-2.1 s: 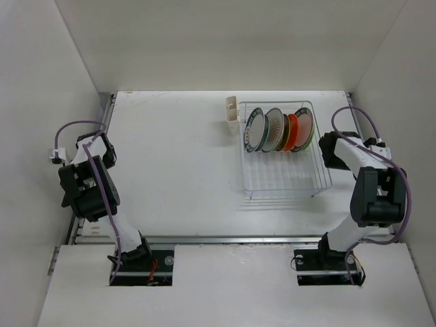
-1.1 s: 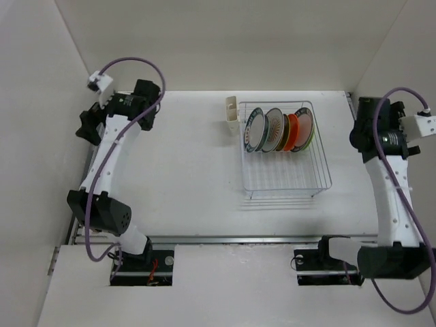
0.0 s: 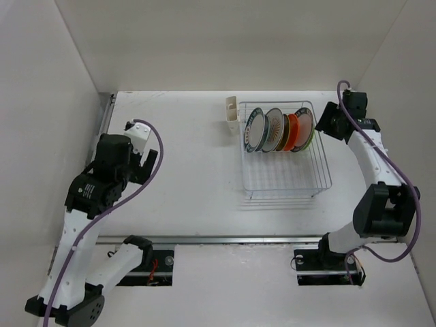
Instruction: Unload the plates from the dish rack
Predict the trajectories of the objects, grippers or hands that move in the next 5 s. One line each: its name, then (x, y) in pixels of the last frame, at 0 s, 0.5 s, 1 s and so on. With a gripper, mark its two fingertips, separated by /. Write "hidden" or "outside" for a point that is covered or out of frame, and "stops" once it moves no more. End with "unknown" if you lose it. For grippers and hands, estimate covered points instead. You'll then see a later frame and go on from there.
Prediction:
lime green plate: (305, 134) (308, 131) (319, 118) (315, 105) (245, 109) (191, 183) stops
white plate with teal rim: (302, 129) (301, 129) (301, 129) (302, 129) (302, 129) (302, 129) (302, 129) (302, 129) (302, 128) (311, 107) (281, 103)
robot's left gripper: (112, 157)/(143, 167) (121, 161)/(149, 174) (121, 161)/(149, 174) (119, 159)/(148, 171) (110, 163)/(140, 170) (107, 165)/(138, 169) (107, 162)/(137, 166) (106, 160)/(137, 165) (107, 160)/(138, 165) (118, 158)/(148, 164) (155, 145)/(181, 151)
robot's right gripper: (317, 128)/(328, 132) (310, 136)/(316, 139) (315, 135)/(316, 135) (352, 109)/(352, 109) (242, 113)/(243, 113) (206, 179)/(206, 179) (202, 165)/(221, 161) (311, 92)/(335, 102) (308, 129)/(312, 130) (328, 113)/(328, 113) (285, 104)/(285, 104)

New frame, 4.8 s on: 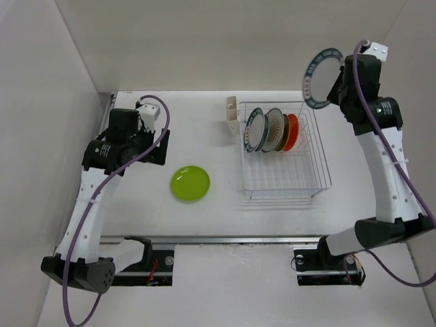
white plate with teal rim: (324, 78) (208, 145) (195, 141) (187, 143) (166, 144) (158, 147) stops
orange plate: (290, 132) (290, 132) (290, 132) (290, 132) (290, 132) (290, 132) (290, 132) (297, 123) (280, 114) (216, 154) (188, 182)
robot's left gripper: (137, 148)/(165, 155) (174, 138)/(195, 140) (171, 141)/(181, 141) (175, 144)/(176, 143) (148, 142)/(149, 141) (141, 151)/(143, 148) (134, 160)/(147, 149) (117, 149)/(135, 140) (110, 155)/(131, 149) (106, 162)/(128, 156) (104, 165)/(127, 159)
robot's right gripper: (335, 91)/(335, 91) (227, 143)/(227, 143) (215, 140)/(215, 140) (209, 144)/(218, 144) (248, 97)/(269, 101) (295, 126)/(309, 131) (295, 133)/(305, 135) (303, 133)/(304, 133) (329, 106)/(330, 106) (214, 161)/(215, 161) (199, 180)/(207, 177)

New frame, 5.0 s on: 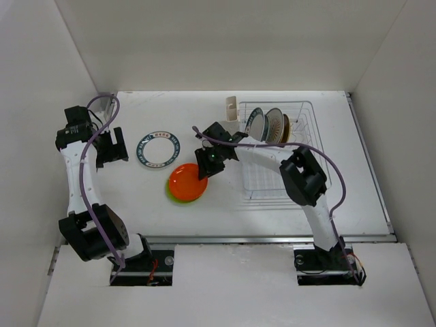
yellow patterned plate with brown rim: (282, 132) (282, 132) (282, 132) (282, 132) (282, 132) (286, 129) (304, 120) (238, 140) (193, 165) (185, 185) (185, 185)
robot's right gripper: (199, 179)/(206, 177) (202, 178)/(212, 175) (254, 100)/(277, 102) (293, 126)/(305, 130) (287, 130)/(297, 133) (292, 134)/(293, 134) (316, 123)/(317, 123) (281, 121)/(282, 121) (201, 168)/(202, 167) (195, 181)/(205, 177) (202, 152)/(223, 146)

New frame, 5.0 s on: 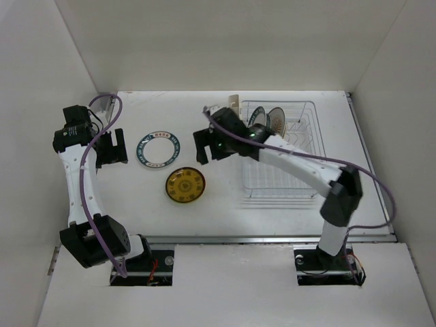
yellow patterned plate with brown rim: hidden hidden (277, 132) (277, 132) (284, 125) (305, 117) (207, 155) (188, 178) (185, 184) stops
robot's right gripper: (199, 158)/(219, 151) (285, 109)/(303, 115) (287, 126)/(300, 132) (281, 131)/(288, 134) (289, 129)/(290, 129) (321, 119)/(322, 119) (217, 149)/(218, 149) (196, 178)/(204, 175) (195, 184)/(208, 178) (260, 96)/(283, 102) (281, 123)/(292, 126)

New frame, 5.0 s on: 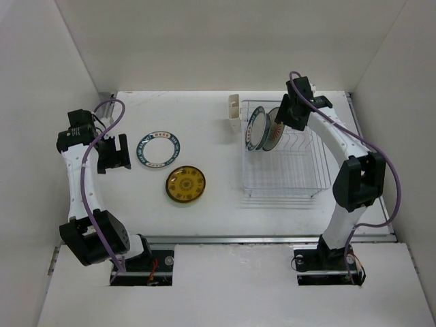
white plate with orange sunburst: (274, 129) (274, 129) (283, 123) (289, 119) (235, 143) (197, 163) (190, 167) (190, 169) (191, 168) (192, 164) (186, 157)
robot's left gripper: (106, 171)/(130, 167) (107, 172)/(130, 167) (110, 163)/(134, 159) (122, 156)/(145, 154) (160, 147)/(178, 151) (158, 154)/(176, 159) (166, 160)/(178, 163) (174, 170)/(175, 170) (173, 168)/(175, 168) (173, 165)/(175, 165) (172, 160)/(173, 160)
robot's right gripper: (280, 122)/(293, 127) (286, 125)/(286, 125) (298, 121)/(298, 121) (309, 118)/(309, 118) (241, 138)/(241, 138) (214, 155)/(214, 155) (207, 157)/(207, 157) (207, 157)/(207, 157) (206, 156)/(206, 156) (206, 152)/(206, 152) (196, 150)/(210, 148)

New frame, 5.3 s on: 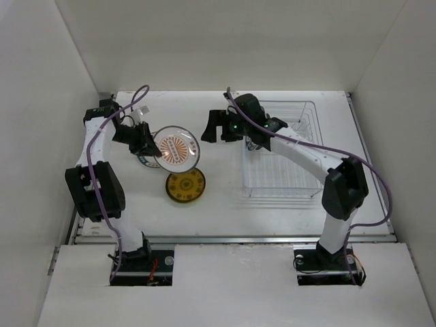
white plate with orange sunburst: (176, 149) (156, 145) (154, 150) (156, 151) (157, 150) stops
blue-green patterned plate: (263, 131) (263, 131) (263, 131) (263, 131) (263, 131) (263, 131) (263, 131) (265, 130) (252, 128) (218, 134) (192, 174)
robot's left gripper: (160, 155)/(162, 154) (145, 153)/(146, 152) (139, 161)/(145, 156) (127, 167)/(142, 159) (119, 163)/(136, 155) (116, 163)/(134, 156) (116, 165)/(134, 158) (116, 165)/(134, 158) (114, 163)/(134, 156) (112, 162)/(132, 155) (110, 163)/(130, 157)
robot's right gripper: (201, 138)/(219, 137) (215, 120)/(236, 118) (223, 125)/(244, 123) (227, 126)/(248, 124) (259, 103)/(283, 108) (272, 117)/(282, 120) (265, 128)/(275, 131) (273, 130)/(273, 130) (304, 107)/(305, 108) (251, 117)/(252, 117) (202, 170)/(202, 170)

